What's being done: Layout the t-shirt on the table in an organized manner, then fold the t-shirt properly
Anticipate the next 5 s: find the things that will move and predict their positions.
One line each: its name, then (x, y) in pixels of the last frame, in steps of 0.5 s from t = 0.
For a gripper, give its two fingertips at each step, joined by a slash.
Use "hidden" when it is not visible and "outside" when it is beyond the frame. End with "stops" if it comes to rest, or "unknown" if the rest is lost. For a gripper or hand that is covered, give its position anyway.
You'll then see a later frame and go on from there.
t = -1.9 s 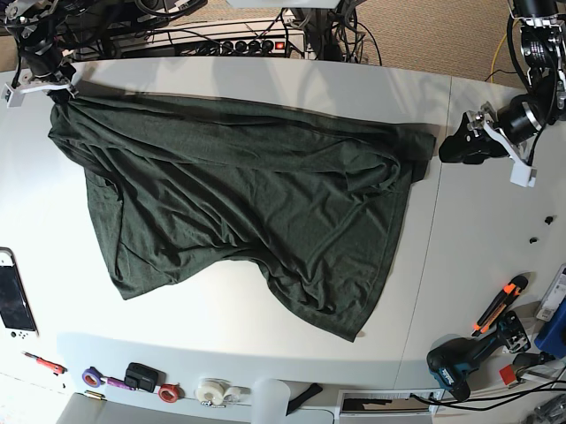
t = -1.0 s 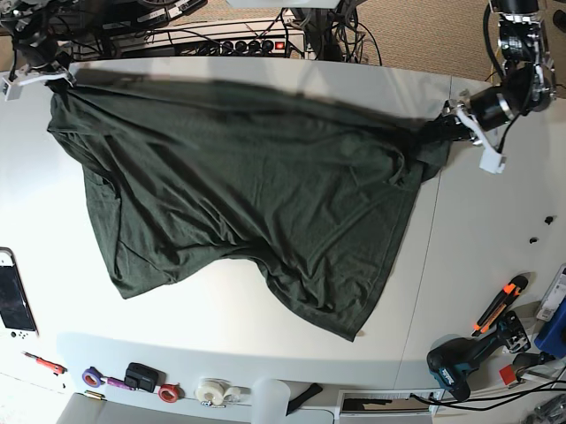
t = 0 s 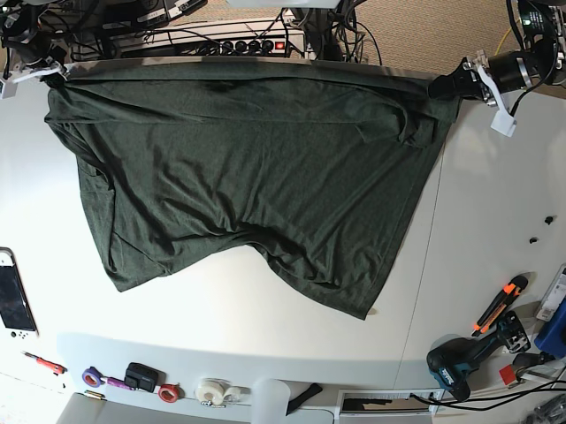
dark green t-shirt: (251, 170) (250, 186) (250, 191) stops
robot's left gripper: (436, 100)/(435, 100) (436, 155)/(435, 154) (407, 175)/(406, 175) (405, 167)/(403, 167) (414, 177)/(396, 165) (453, 240)/(435, 230) (474, 281)/(453, 273) (503, 300)/(479, 293) (503, 294)/(481, 288) stops
robot's right gripper: (67, 79)/(67, 79) (65, 122)/(65, 122) (64, 131)/(63, 130) (71, 130)/(70, 130) (63, 140)/(44, 131) (29, 159)/(12, 147) (13, 206)/outside (81, 217)/(62, 210) (110, 208)/(96, 205) (112, 188)/(87, 189) (116, 177)/(90, 178)

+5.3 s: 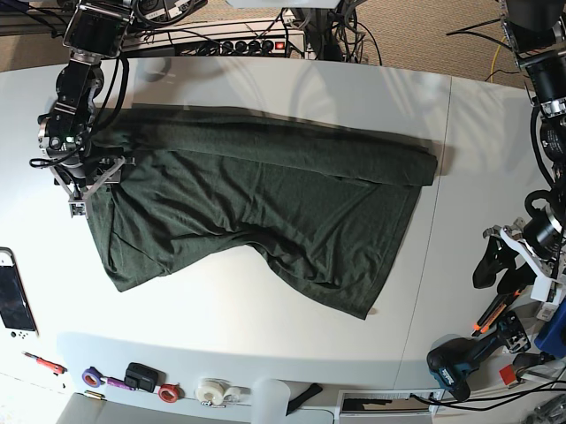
dark green t-shirt: (249, 193) (247, 193) (247, 193) (247, 193) (247, 193) (247, 193) (247, 193) (239, 193) (229, 193) stops
robot's left gripper: (503, 294)/(481, 288) (503, 294)/(481, 288) (503, 294)/(481, 288) (503, 294)/(481, 288) (503, 294)/(481, 288) (503, 294)/(481, 288) (503, 294)/(481, 288) (502, 294)/(481, 288) (449, 250)/(447, 250) (314, 232)/(312, 231) (327, 225)/(326, 224)
robot's right gripper: (117, 173)/(91, 173) (103, 175)/(77, 176) (95, 193)/(69, 193) (109, 178)/(84, 181) (98, 176)/(98, 176) (89, 188)/(84, 187) (123, 169)/(100, 169) (104, 168)/(81, 167) (105, 171)/(82, 170) (97, 205)/(72, 204) (98, 189)/(74, 189)

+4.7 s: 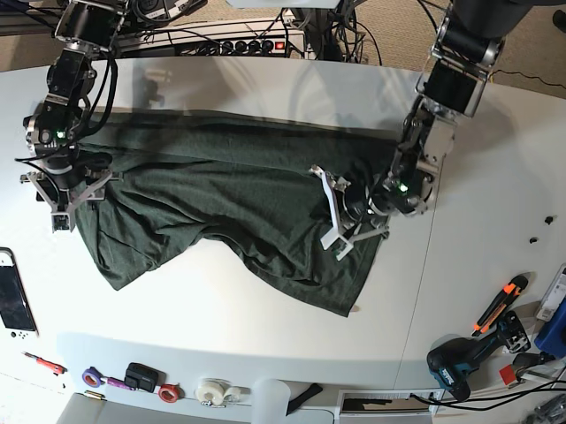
robot's left gripper: (322, 222)/(321, 221) (333, 226)/(333, 225) stops
robot's right gripper: (97, 199)/(73, 199) (106, 172)/(83, 172) (96, 169)/(84, 169) (84, 177)/(71, 177) (85, 194)/(65, 192) (90, 180)/(69, 178) (93, 179)/(72, 176) (85, 179)/(76, 178) (52, 180)/(44, 179) (44, 210)/(36, 209) (78, 201)/(78, 201)

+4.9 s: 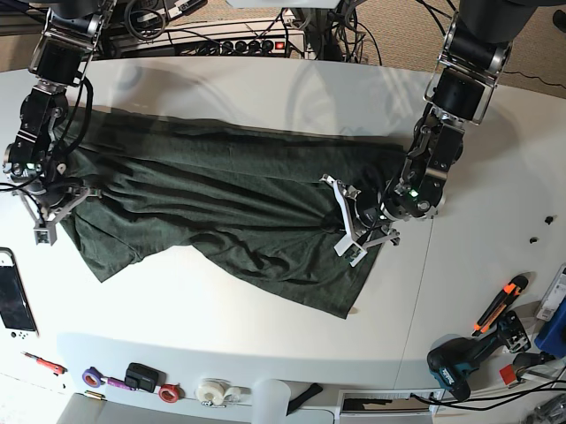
robot's right gripper: (76, 207)/(76, 207) (57, 180)/(57, 180) (51, 188)/(51, 188) (80, 181)/(79, 181) (60, 175)/(60, 175) (34, 167)/(34, 167) (17, 213)/(17, 213) (47, 227)/(47, 226) (60, 142)/(60, 142) (50, 162)/(49, 162) (60, 145)/(59, 145)

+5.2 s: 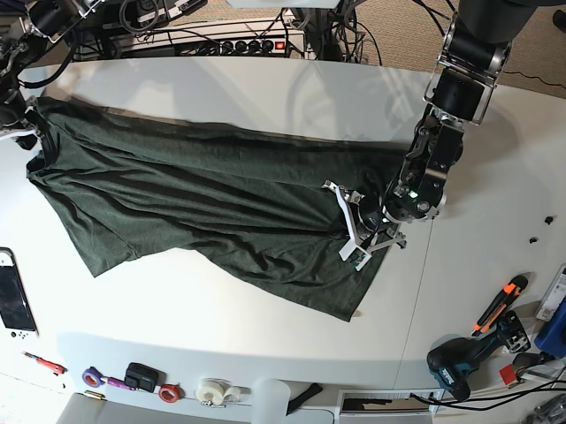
robot's left gripper: (338, 230)/(338, 229) (338, 230)/(338, 229) (333, 230)/(332, 229) (333, 230)/(332, 229) (335, 230)/(334, 229) (335, 230)/(334, 229) (335, 230)/(334, 229) (335, 228)/(334, 227) (339, 230)/(329, 223) (335, 240)/(335, 240) (368, 208)/(367, 208)
robot's right gripper: (39, 143)/(39, 143) (42, 166)/(41, 166) (64, 164)/(64, 164) (47, 150)/(46, 150) (42, 171)/(41, 171) (51, 168)/(51, 168) (20, 162)/(20, 162) (24, 204)/(24, 203) (36, 229)/(36, 229) (44, 225)/(44, 225) (55, 167)/(54, 167)

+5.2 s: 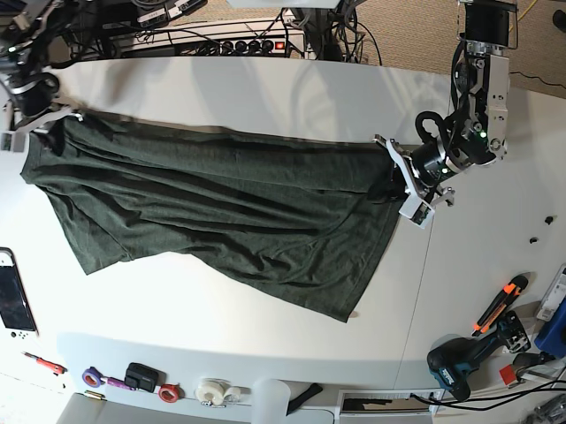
dark green t-shirt: (214, 201) (214, 201) (216, 201) (223, 198) (236, 178) (240, 171) stops
robot's left gripper: (374, 203)/(374, 203) (380, 203)/(380, 202) (389, 185)/(389, 185) (409, 169)/(409, 169) (436, 118)/(435, 118) (437, 119)/(437, 119) (444, 135)/(430, 128) (515, 223)/(497, 216) (537, 230)/(520, 226) (536, 225)/(519, 222) (516, 202)/(501, 198)
robot's right gripper: (67, 147)/(67, 147) (73, 131)/(72, 131) (78, 130)/(78, 130) (80, 131)/(80, 131) (74, 114)/(74, 114) (76, 112)/(76, 112) (77, 120)/(68, 117) (21, 168)/(9, 166) (42, 218)/(30, 215) (85, 236)/(73, 227) (109, 241)/(106, 239)

